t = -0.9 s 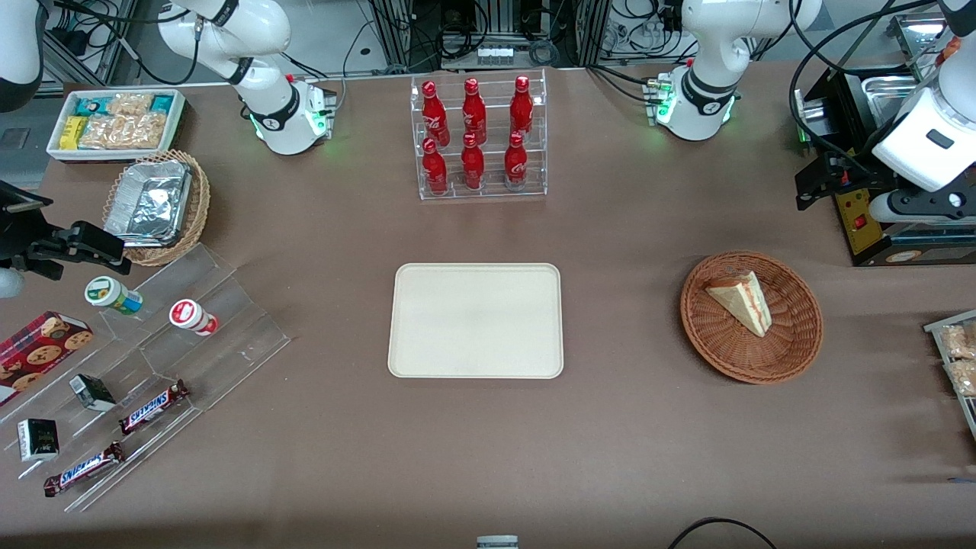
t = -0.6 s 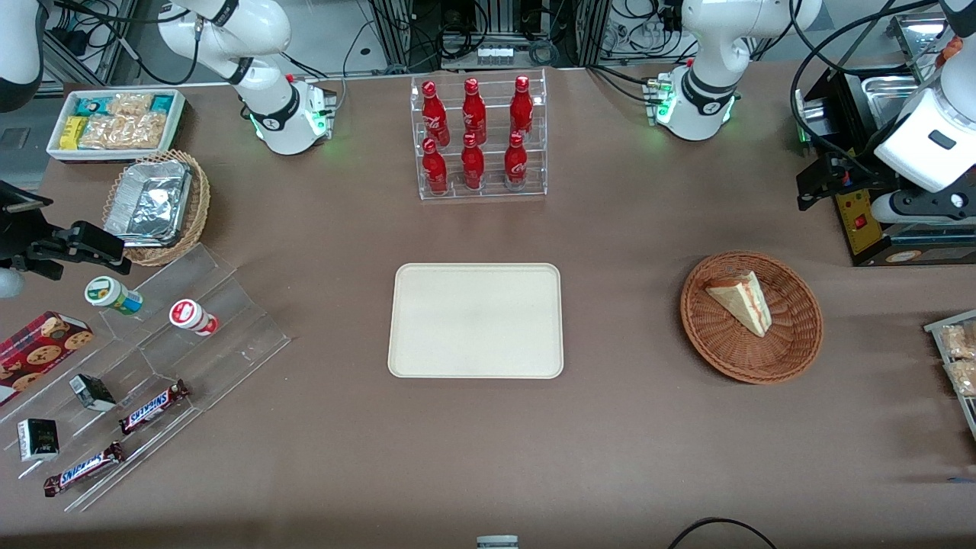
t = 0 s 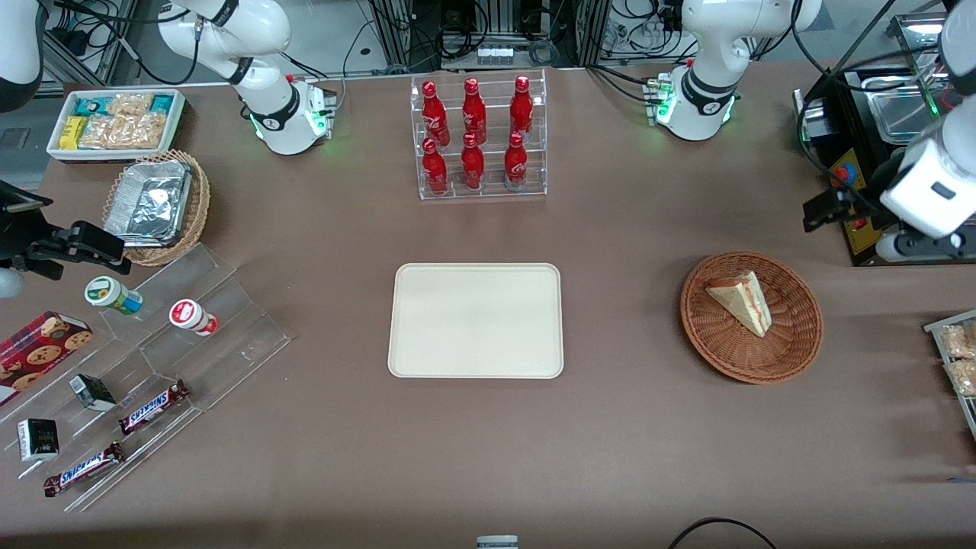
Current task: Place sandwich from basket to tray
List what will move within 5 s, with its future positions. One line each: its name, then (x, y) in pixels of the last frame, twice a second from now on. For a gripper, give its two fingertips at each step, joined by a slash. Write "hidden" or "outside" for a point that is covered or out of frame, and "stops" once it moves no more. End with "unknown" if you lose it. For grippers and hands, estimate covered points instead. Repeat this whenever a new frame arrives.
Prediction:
triangular wrapped sandwich: (743, 302) (743, 302) (743, 302) (743, 302) (743, 302) (743, 302) (743, 302) (738, 317) hidden hidden (525, 329)
gripper: (809, 227)/(871, 224) (803, 274)/(855, 262) (792, 285)/(835, 269) (766, 308)/(797, 283) (750, 314)/(775, 287) (728, 312)/(749, 286) (736, 300)/(745, 290) (720, 316)/(731, 307) (640, 326)/(654, 320) (555, 313)/(570, 311) (522, 316)/(536, 316)

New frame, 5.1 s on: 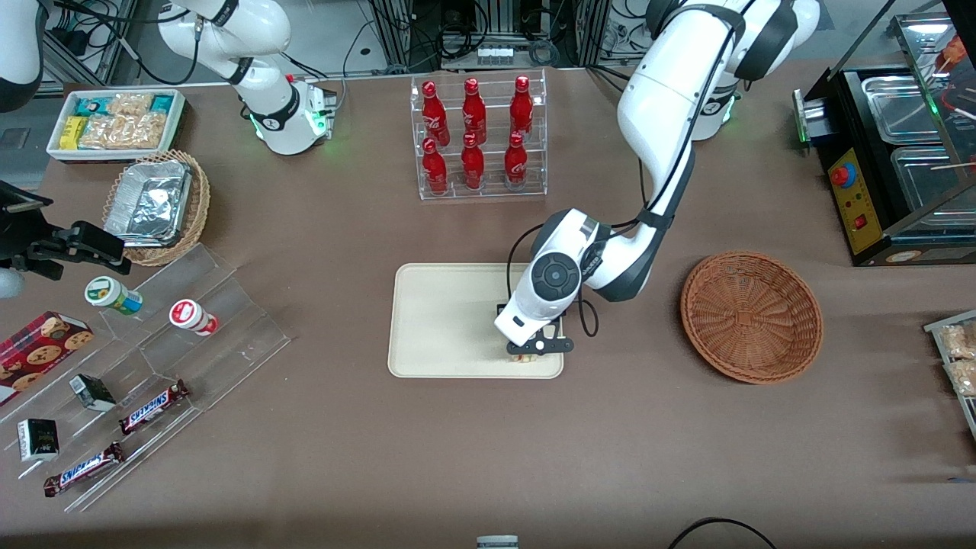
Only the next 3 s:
gripper: (519, 319)/(533, 318) (513, 318)/(530, 317) (505, 322)/(538, 320) (556, 334)/(602, 324) (668, 321)/(716, 304) (765, 257)/(818, 246) (795, 222)/(854, 214)

